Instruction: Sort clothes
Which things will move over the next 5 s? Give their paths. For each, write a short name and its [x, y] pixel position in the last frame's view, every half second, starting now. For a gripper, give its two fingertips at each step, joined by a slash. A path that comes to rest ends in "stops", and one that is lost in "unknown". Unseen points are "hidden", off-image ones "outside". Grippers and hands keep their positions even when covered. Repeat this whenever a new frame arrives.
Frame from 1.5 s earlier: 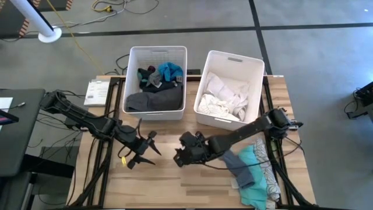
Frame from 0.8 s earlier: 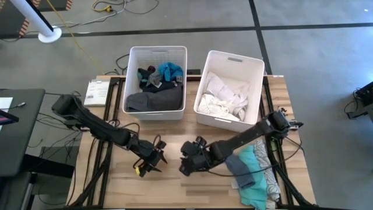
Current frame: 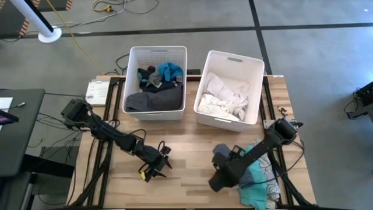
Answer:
blue-grey sock: [235, 167] [229, 167] [223, 166] [214, 167] [194, 166] [185, 160] [183, 161] [180, 162] [177, 160] [172, 143] [161, 108]
robot's left gripper: [171, 169]/[166, 177] [171, 172]/[166, 179] [172, 172]/[166, 180] [176, 173]/[171, 182] [177, 166]/[172, 176] [179, 159]/[175, 171] [176, 157]/[174, 169] [178, 158]/[176, 165] [178, 164]/[177, 164] [172, 138]/[172, 138] [151, 83]/[151, 83]
robot's right gripper: [227, 165]/[233, 156] [234, 172]/[241, 164] [227, 168]/[228, 167] [208, 166]/[208, 165] [191, 161]/[191, 161] [181, 156]/[181, 156] [181, 160]/[181, 160] [180, 161]/[180, 161] [180, 163]/[180, 161] [187, 162]/[191, 151] [206, 169]/[210, 158]

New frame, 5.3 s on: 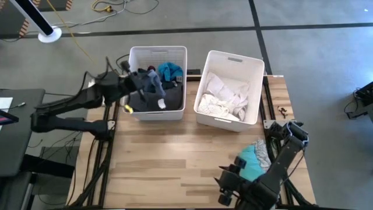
blue-grey sock: [154, 86] [157, 87] [160, 87] stops
turquoise garment: [252, 177] [252, 177] [252, 177] [252, 177] [252, 177] [252, 177] [252, 177] [251, 176] [241, 173] [223, 171] [211, 168]
robot's left gripper: [152, 73]/[152, 73] [159, 77]/[160, 79] [162, 76]/[165, 85] [164, 91]/[163, 102] [166, 121]/[160, 132] [162, 136]/[154, 147] [161, 145]/[153, 155] [165, 158]/[156, 167] [165, 165]/[155, 173] stops
robot's right gripper: [214, 177]/[219, 166] [229, 181]/[235, 171] [236, 181]/[243, 173] [243, 178]/[254, 171] [244, 176]/[257, 170] [242, 176]/[255, 170] [242, 175]/[252, 170] [241, 173]/[246, 170] [235, 170]/[237, 168] [219, 170]/[220, 169] [207, 168]/[207, 167]

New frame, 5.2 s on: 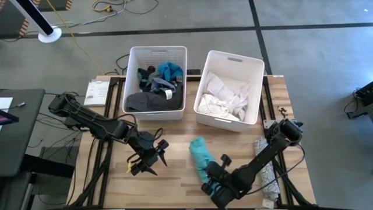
turquoise garment: [206, 167] [203, 156] [199, 146] [201, 120] [211, 85] [216, 72] [227, 74] [238, 78] [238, 82] [236, 86] [234, 87]
robot's left gripper: [166, 166]/[156, 175] [165, 166]/[156, 174] [167, 166]/[158, 174] [172, 166]/[163, 175] [181, 173]/[173, 180] [188, 168]/[181, 177] stops
robot's right gripper: [204, 167]/[204, 166] [200, 165]/[200, 164] [196, 154]/[197, 153] [198, 129]/[199, 128] [211, 92]/[212, 91] [213, 78]/[214, 77] [218, 72]/[219, 71] [232, 76]/[233, 75] [230, 82]/[230, 81] [227, 87]/[227, 86] [227, 89]/[227, 88]

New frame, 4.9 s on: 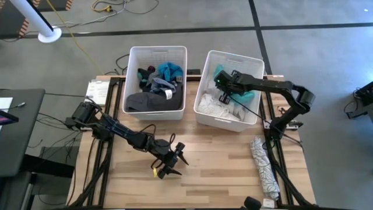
turquoise garment: [234, 87] [234, 87] [234, 87] [234, 86] [229, 83] [221, 78] [208, 73] [178, 69] [159, 76] [163, 83] [163, 83]
robot's left gripper: [188, 166]/[181, 175] [188, 166]/[182, 175] [188, 166]/[181, 175] [188, 166]/[182, 175] [187, 166]/[181, 175] [186, 164]/[180, 173] [183, 163]/[177, 172] stops
robot's right gripper: [227, 89]/[227, 88] [226, 91]/[228, 87] [225, 86]/[230, 79] [224, 84]/[230, 78] [225, 88]/[226, 87] [221, 74]/[221, 74] [201, 58]/[201, 58] [167, 45]/[167, 45] [164, 55]/[165, 55] [169, 70]/[172, 66] [186, 92]/[188, 83]

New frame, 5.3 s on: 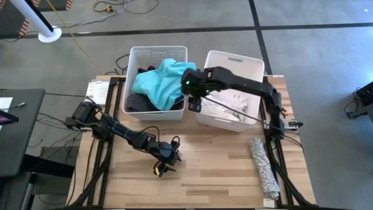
white basket with dark clothes: [156, 83] [156, 83] [156, 83] [156, 83] [156, 83] [156, 83] [158, 83] [162, 85] stops
robot's right gripper: [189, 100]/[191, 91] [193, 98]/[194, 92] [186, 84]/[186, 84] [175, 74]/[176, 74] [170, 76]/[170, 76] [171, 85]/[171, 85] [177, 91]/[177, 91] [182, 85]/[182, 85] [180, 89]/[180, 89] [164, 81]/[164, 81] [165, 90]/[165, 90]

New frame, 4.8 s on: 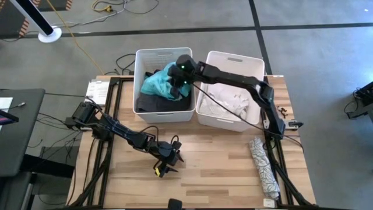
robot's right gripper: [164, 85]/[164, 84] [166, 92]/[167, 91] [168, 89]/[169, 83] [177, 88]/[179, 79] [181, 89]/[184, 80] [190, 96]/[192, 87] [195, 110]/[196, 101] [197, 112]/[198, 103] [201, 116]/[202, 107] [213, 138]/[214, 128] [225, 155]/[228, 144]

